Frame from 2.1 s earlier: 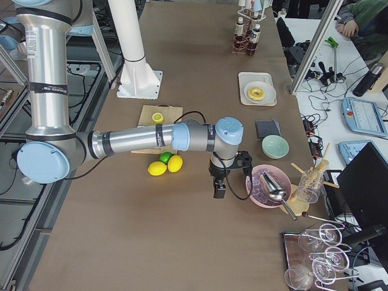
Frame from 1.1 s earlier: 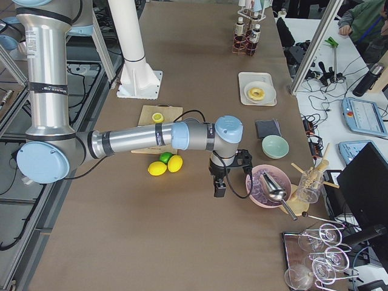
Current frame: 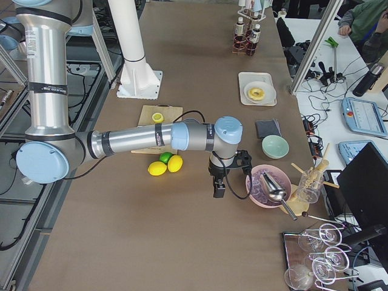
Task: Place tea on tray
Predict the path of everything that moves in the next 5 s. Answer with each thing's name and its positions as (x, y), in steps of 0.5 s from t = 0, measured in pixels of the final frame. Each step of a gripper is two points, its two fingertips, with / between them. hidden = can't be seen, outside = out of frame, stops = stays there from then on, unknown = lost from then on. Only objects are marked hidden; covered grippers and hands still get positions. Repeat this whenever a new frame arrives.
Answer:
robot's left gripper: outside outside outside outside (234, 5)/(231, 10) (238, 9)/(236, 14) (240, 14)/(239, 19) (242, 13)/(241, 19) (241, 15)/(240, 20) (241, 18)/(240, 23) (241, 19)/(240, 23)
robot's right gripper: (213, 176)/(216, 196) (213, 176)/(216, 196) (216, 172)/(220, 192) (223, 154)/(230, 172) (229, 130)/(237, 145) (228, 116)/(235, 130) stops

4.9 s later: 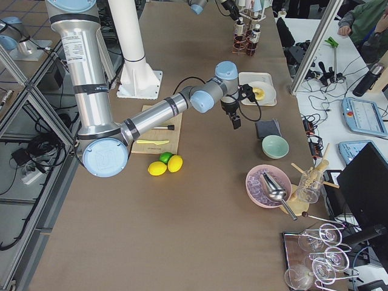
dark tea bottle with white cap: (239, 32) (240, 28) (241, 24) (241, 20) (236, 17) (230, 19) (222, 42) (215, 56) (210, 67) (209, 70) (209, 70)
robot's left gripper: (241, 19)/(240, 23) (242, 20)/(241, 23) (243, 16)/(243, 18) (245, 4)/(245, 6) outside (238, 1)/(237, 3) (229, 25)/(228, 28) (220, 45)/(218, 48) (214, 54)/(213, 57) (212, 56)/(211, 59) (212, 57)/(211, 60)
robot's right gripper: (229, 115)/(236, 128) (229, 114)/(236, 128) (229, 114)/(236, 127) (229, 114)/(236, 127) (229, 114)/(236, 127) (231, 107)/(238, 121) (233, 95)/(241, 107) stops

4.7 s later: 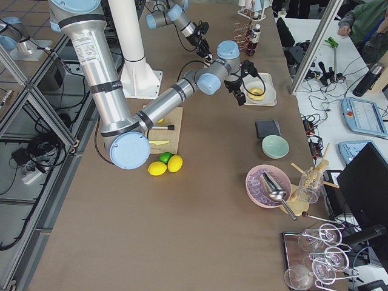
dark tea bottle with white cap: (209, 70) (209, 70) (209, 70) (209, 70) (209, 70) (209, 70) (209, 70) (209, 70) (209, 70) (211, 68) (221, 64)
robot's left gripper: (212, 57)/(211, 60) (212, 57)/(210, 60) (212, 53)/(210, 59) (217, 39)/(214, 45) (225, 18)/(222, 24) (224, 1)/(221, 7) outside/(221, 2) outside/(222, 2) stops
robot's right gripper: (231, 93)/(241, 104) (231, 93)/(240, 105) (231, 92)/(240, 104) (232, 85)/(241, 97) (227, 64)/(234, 75) (216, 51)/(222, 60) (208, 49)/(214, 57) (209, 54)/(214, 61) (211, 55)/(214, 60) (213, 54)/(215, 57) (224, 48)/(226, 51)

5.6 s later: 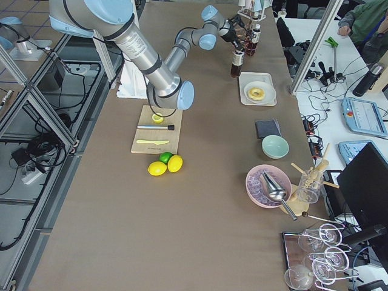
dark tea bottle with white cap: (237, 62) (248, 64) (253, 65) stops
robot's right gripper: (242, 47)/(244, 51) (255, 49)/(256, 52) (261, 53)/(263, 56) (261, 52)/(263, 55) (260, 42)/(264, 51) (257, 50)/(261, 60) (251, 87)/(253, 100) (231, 145)/(234, 160) (220, 184)/(223, 203) (209, 193)/(211, 214) (208, 194)/(209, 215)

